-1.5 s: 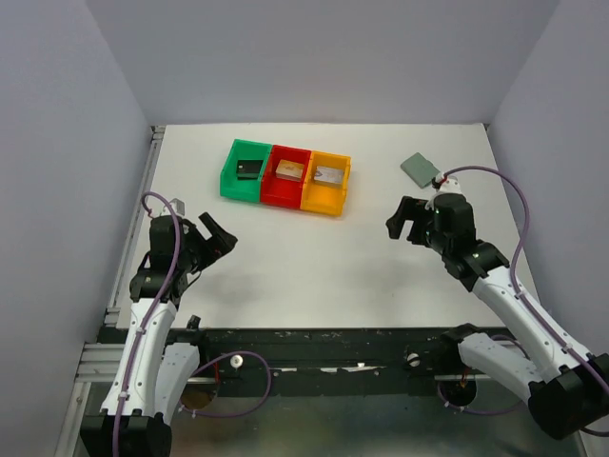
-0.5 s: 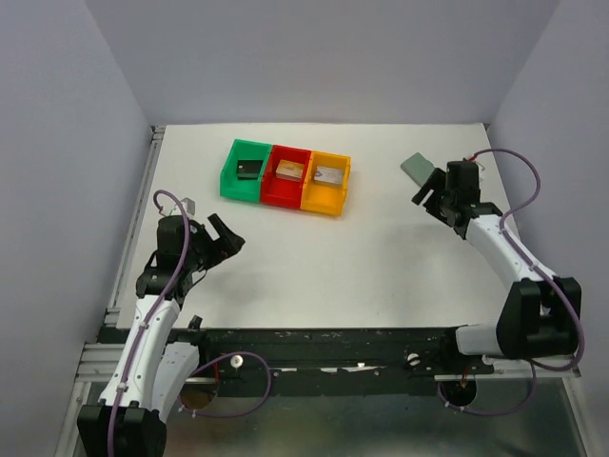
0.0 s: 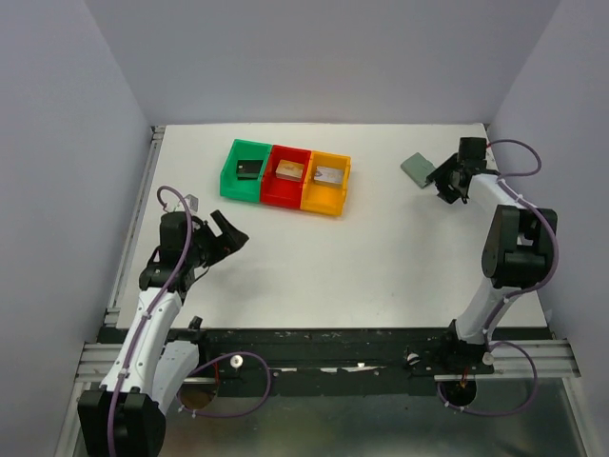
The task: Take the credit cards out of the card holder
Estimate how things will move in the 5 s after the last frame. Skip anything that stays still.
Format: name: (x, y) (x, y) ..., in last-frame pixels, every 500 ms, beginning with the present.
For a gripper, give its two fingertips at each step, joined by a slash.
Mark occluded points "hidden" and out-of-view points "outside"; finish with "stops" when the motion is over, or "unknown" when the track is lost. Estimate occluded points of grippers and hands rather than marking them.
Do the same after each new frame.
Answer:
robot's left gripper: (224, 249)/(248, 235) (228, 249)/(250, 233) (229, 247)/(251, 231) (230, 245)/(251, 228) (230, 244)/(251, 227) (231, 243)/(251, 227) (231, 243)/(251, 227) (233, 243)/(253, 226) stops
robot's right gripper: (426, 180)/(437, 193) (427, 167)/(435, 180) (427, 172)/(435, 186) (427, 170)/(433, 180) (426, 173)/(432, 182) (431, 159)/(442, 172) (431, 152)/(440, 165) (422, 160)/(432, 173) (415, 165)/(427, 178) (424, 164)/(438, 178) (421, 170)/(434, 183)

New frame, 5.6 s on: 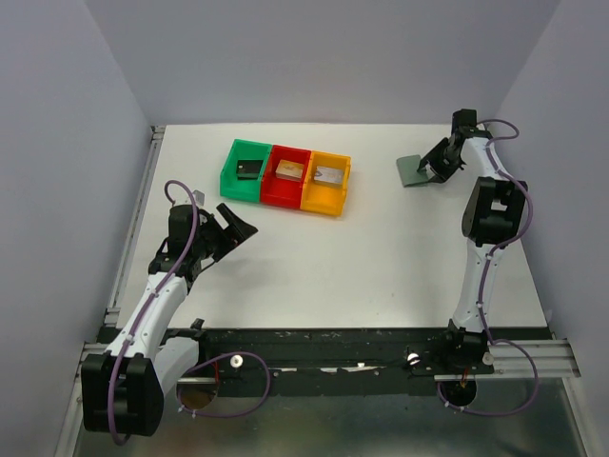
robot's right gripper: (419, 169)/(429, 180) (421, 171)/(426, 176) (422, 177)/(422, 177) (422, 181)/(422, 181) (423, 175)/(426, 179) (414, 170)/(426, 184) (414, 176)/(423, 188) (415, 178)/(421, 186) (415, 176)/(420, 182) (417, 179)/(417, 179) (426, 173)/(426, 173)

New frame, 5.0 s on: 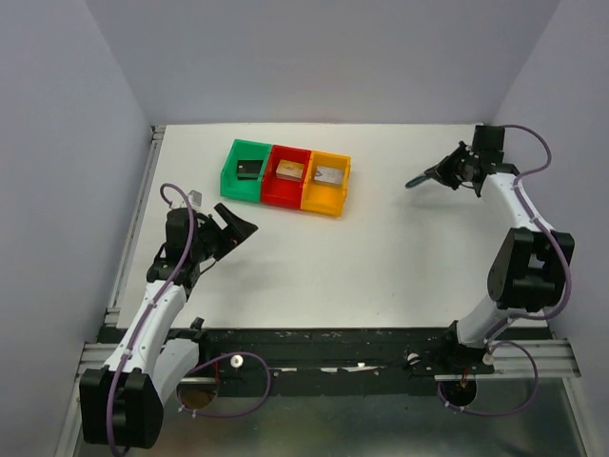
green card holder: (418, 180) (385, 217) (369, 229) (356, 234) (347, 238) (342, 241) (338, 244) (328, 241) (307, 235) (324, 255) (326, 256)
robot's left gripper: (238, 242)/(256, 225) (274, 244)/(293, 237) (300, 245)/(317, 250) (318, 250)/(337, 271) (327, 236)/(352, 267) (327, 231)/(350, 257) (338, 241)/(347, 253) (334, 247)/(337, 251) (305, 240)/(306, 242) (318, 253)/(318, 254) (318, 253)/(317, 254)
robot's right gripper: (426, 173)/(426, 173) (389, 219)/(389, 219) (374, 233)/(374, 233) (359, 239)/(359, 239) (358, 238)/(358, 238) (354, 242)/(354, 242) (351, 241)/(351, 241) (349, 220)/(360, 224) (359, 226)/(373, 209) (361, 262)/(368, 235) (347, 270)/(350, 245)

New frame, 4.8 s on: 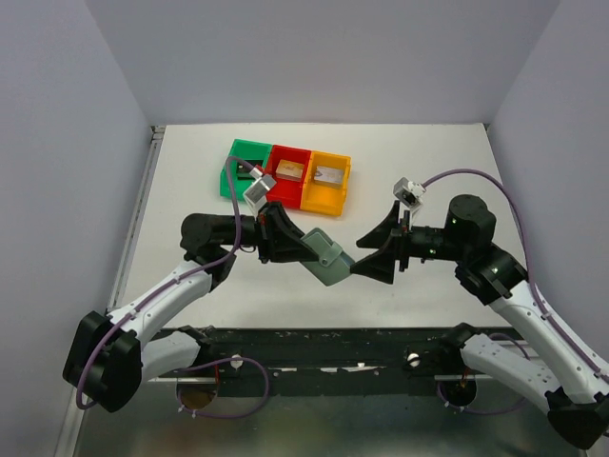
green card holder: (326, 256) (325, 256) (324, 254) (320, 252) (311, 250) (303, 248) (300, 246) (300, 246) (300, 250) (299, 246) (299, 243)
robot's left gripper: (319, 252)/(318, 254) (317, 254)/(317, 255) (318, 250)/(318, 251) (319, 237)/(316, 255) (308, 237)/(308, 262) (301, 236)/(302, 253) (297, 236)/(298, 253) (297, 242)/(297, 247) (295, 247)/(295, 248) (295, 242)/(295, 242) (296, 239)/(296, 239)
robot's right gripper: (352, 268)/(357, 244) (343, 268)/(345, 243) (332, 272)/(333, 254) (329, 263)/(329, 262) (321, 262)/(321, 262) (315, 261)/(315, 261) (312, 260)/(312, 260) (313, 260)/(311, 258) (334, 249)/(341, 234) (326, 260)/(335, 242) (312, 258)/(313, 250)

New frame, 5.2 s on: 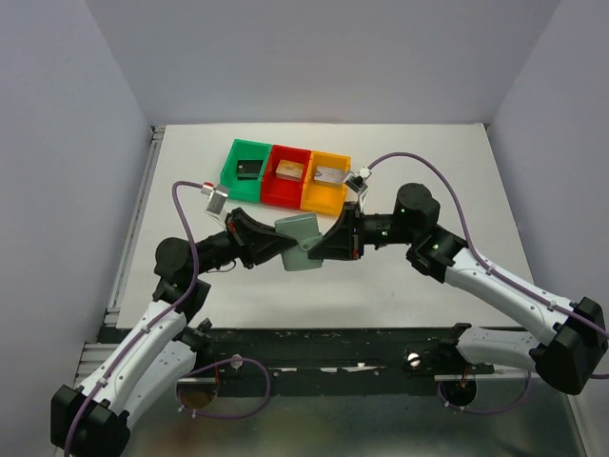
robot's left gripper: (296, 237)/(296, 238) (290, 234)/(292, 240) (291, 238)/(291, 238) (285, 221)/(285, 221) (282, 233)/(282, 233) (293, 242)/(293, 242) (295, 240)/(296, 240) stops
robot's right gripper: (310, 255)/(310, 254) (311, 259)/(311, 259) (312, 261)/(311, 256) (327, 244)/(338, 230) (339, 225)/(365, 213) (328, 239)/(355, 225) (312, 254)/(336, 239) (305, 252)/(326, 239) (306, 248)/(322, 239) (309, 246)/(316, 243) (312, 245)/(312, 245)

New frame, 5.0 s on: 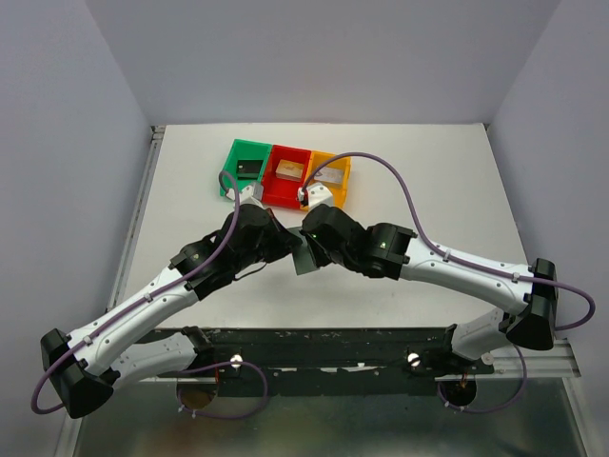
green card holder: (304, 250) (303, 249) (298, 246) (299, 242) (310, 245) (313, 253) (313, 258) (312, 260) stops
robot's left gripper: (300, 241)/(300, 241) (298, 239)/(298, 239) (290, 238)/(290, 238) (295, 231)/(295, 231) (304, 238)/(304, 238) (306, 245)/(306, 245) (304, 251)/(304, 251) stops
robot's right gripper: (312, 245)/(312, 245) (324, 244)/(324, 244) (343, 241)/(345, 240) (315, 257)/(322, 248) (324, 256)/(329, 249) (331, 258)/(337, 247) (337, 255)/(344, 242) (331, 260)/(337, 245) (328, 261)/(334, 246) (322, 263)/(325, 253) (321, 265)/(321, 264)

